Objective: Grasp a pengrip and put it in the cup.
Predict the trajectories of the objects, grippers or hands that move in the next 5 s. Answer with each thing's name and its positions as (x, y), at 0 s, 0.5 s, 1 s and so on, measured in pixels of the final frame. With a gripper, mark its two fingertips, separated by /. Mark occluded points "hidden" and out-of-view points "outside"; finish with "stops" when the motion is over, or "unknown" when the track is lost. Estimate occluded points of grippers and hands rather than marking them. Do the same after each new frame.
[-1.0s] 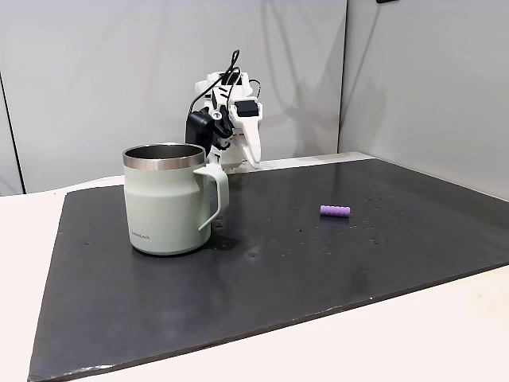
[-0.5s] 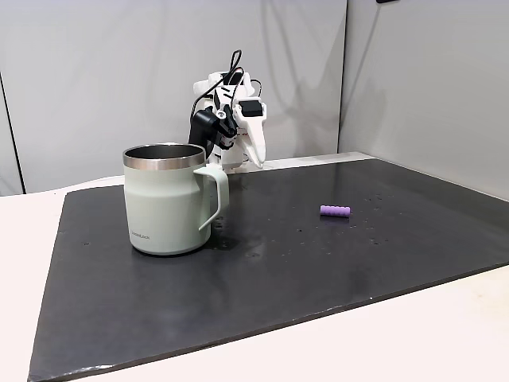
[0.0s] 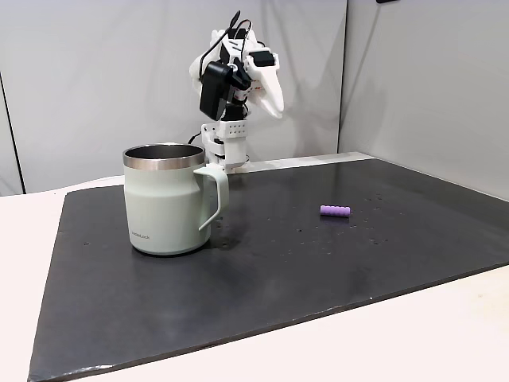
purple pen grip: (335, 211) (335, 211) (335, 211) (335, 211) (335, 211) (332, 204) (303, 144) (222, 103) (168, 113) (160, 131) hidden
white robot gripper: (281, 111)/(279, 117) (328, 112)/(326, 117) (349, 150)/(342, 152) (342, 180)/(338, 178) (335, 211)/(333, 205) (329, 210)/(330, 205) (298, 150)/(300, 147) (215, 106)/(224, 108) (159, 116)/(170, 118) (143, 134)/(163, 140) (133, 134)/(163, 145)

